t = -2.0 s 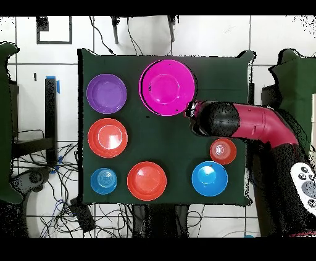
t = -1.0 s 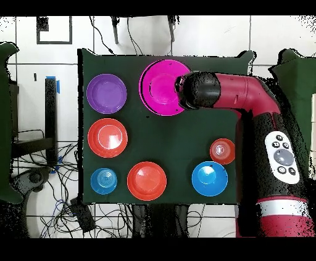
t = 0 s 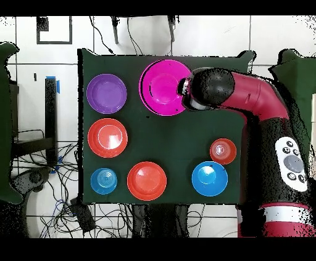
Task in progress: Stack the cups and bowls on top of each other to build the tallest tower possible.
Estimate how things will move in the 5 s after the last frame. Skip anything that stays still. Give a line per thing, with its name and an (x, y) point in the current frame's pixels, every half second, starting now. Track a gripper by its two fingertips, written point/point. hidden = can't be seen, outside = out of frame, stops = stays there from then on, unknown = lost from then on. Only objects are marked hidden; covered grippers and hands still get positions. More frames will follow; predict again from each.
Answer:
gripper: (185, 89)/(195, 93) (181, 84)/(192, 87) (194, 87)/(205, 91) (204, 91)/(215, 96) (207, 90)/(217, 94) (208, 100)/(218, 104) (210, 113)/(219, 117) (212, 117)/(221, 121) (212, 118)/(221, 123) (208, 123)/(216, 127) (208, 124)/(217, 129)

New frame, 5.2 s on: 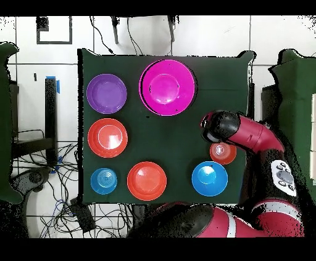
gripper: (208, 125)/(217, 130) (206, 127)/(215, 131) (205, 130)/(213, 134) (204, 133)/(212, 137) (204, 136)/(212, 141) (204, 136)/(212, 140) (205, 138)/(212, 142) (206, 142)/(214, 147) (210, 143)/(218, 148) (212, 144)/(220, 149) (210, 143)/(217, 148)

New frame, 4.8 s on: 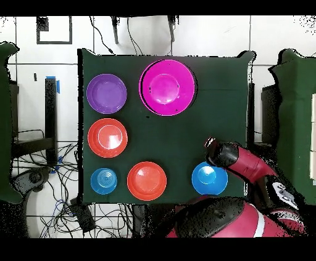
small red cup: hidden (229, 154) (229, 154) hidden (227, 151) (221, 137) (215, 122) (207, 109) (200, 99) (195, 95) (195, 91)
gripper: (211, 143)/(219, 148) (215, 147)/(215, 147) (216, 149)/(216, 149) (218, 144)/(218, 144) (215, 140)/(215, 140) (210, 126)/(210, 126) (203, 110)/(203, 110) (195, 95)/(195, 95) (185, 85)/(185, 85) (182, 83)/(182, 83) (183, 78)/(183, 78)

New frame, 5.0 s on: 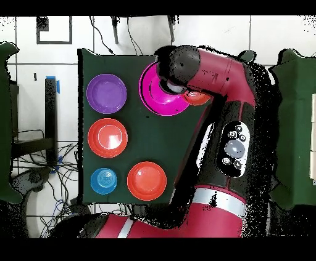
small red cup: (196, 91) (189, 90) (182, 90) (177, 89) (176, 87) (175, 84) (174, 83) (175, 84) (174, 83) (168, 80) (164, 79)
gripper: (184, 79)/(184, 79) (178, 78)/(178, 78) (171, 80)/(171, 80) (167, 80)/(167, 80) (165, 78)/(165, 78) (165, 74)/(165, 74) (164, 75)/(164, 75) (165, 77)/(165, 77) (165, 75)/(165, 75) (159, 72)/(159, 72) (153, 71)/(153, 71)

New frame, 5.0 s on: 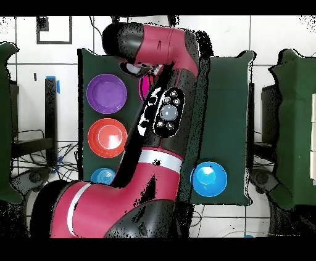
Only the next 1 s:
large magenta bowl: (166, 87) (147, 63) hidden
gripper: (153, 71)/(153, 71) (148, 67)/(157, 73) (150, 67)/(159, 73)

